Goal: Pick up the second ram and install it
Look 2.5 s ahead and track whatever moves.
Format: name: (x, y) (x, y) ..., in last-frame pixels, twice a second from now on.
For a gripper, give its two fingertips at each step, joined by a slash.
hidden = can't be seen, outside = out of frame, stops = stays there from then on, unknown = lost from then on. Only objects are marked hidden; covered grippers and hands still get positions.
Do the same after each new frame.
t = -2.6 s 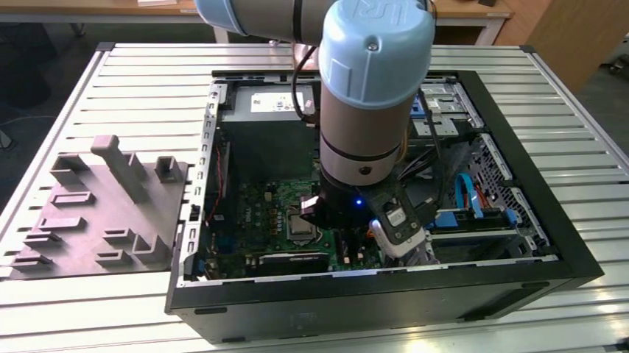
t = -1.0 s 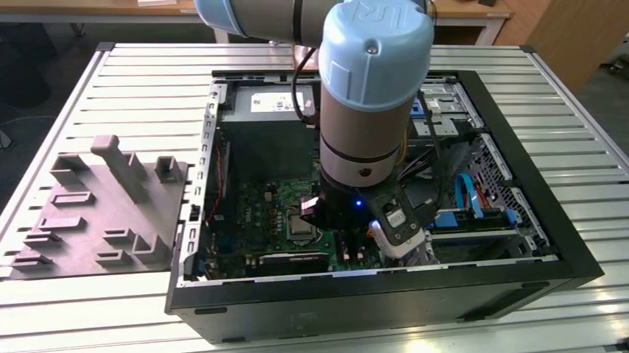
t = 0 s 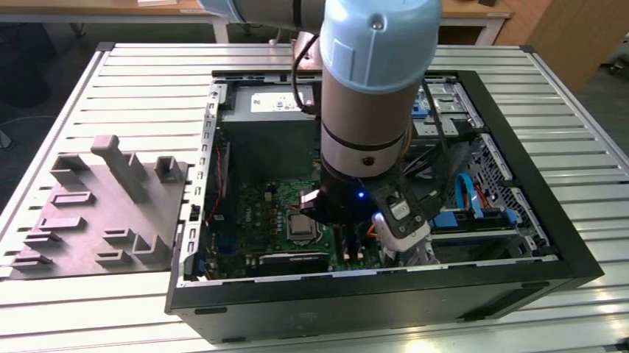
gripper: (350, 235)/(349, 235) (350, 232)/(350, 232) (351, 230)/(351, 230) (351, 229)/(350, 229) (349, 220)/(349, 220) (348, 213)/(348, 213)

